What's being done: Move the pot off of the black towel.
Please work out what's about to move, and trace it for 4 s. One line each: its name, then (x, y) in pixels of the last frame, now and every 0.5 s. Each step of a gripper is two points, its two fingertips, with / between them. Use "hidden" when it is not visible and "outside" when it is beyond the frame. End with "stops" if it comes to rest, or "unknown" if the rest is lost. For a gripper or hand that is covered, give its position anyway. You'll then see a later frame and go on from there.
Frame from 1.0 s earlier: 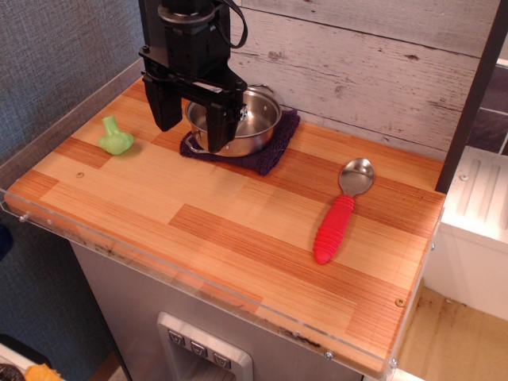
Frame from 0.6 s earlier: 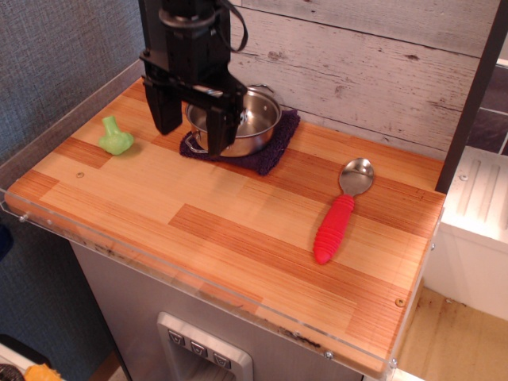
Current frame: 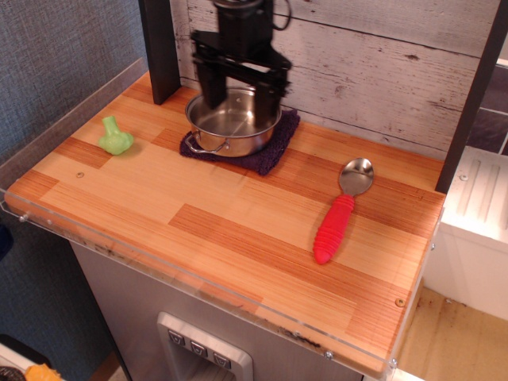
small steel pot: (233, 121) (233, 121) (233, 121) (227, 118) (184, 131) (142, 151) (138, 182) (145, 195) (148, 195)
black robot gripper: (214, 106)/(263, 126) (243, 125)/(284, 144) (261, 133)/(283, 145) (257, 128)/(271, 135) (216, 140)/(229, 146) (175, 161)/(189, 168) (171, 199)/(185, 207) (171, 211)/(198, 228) (154, 163)/(198, 187)

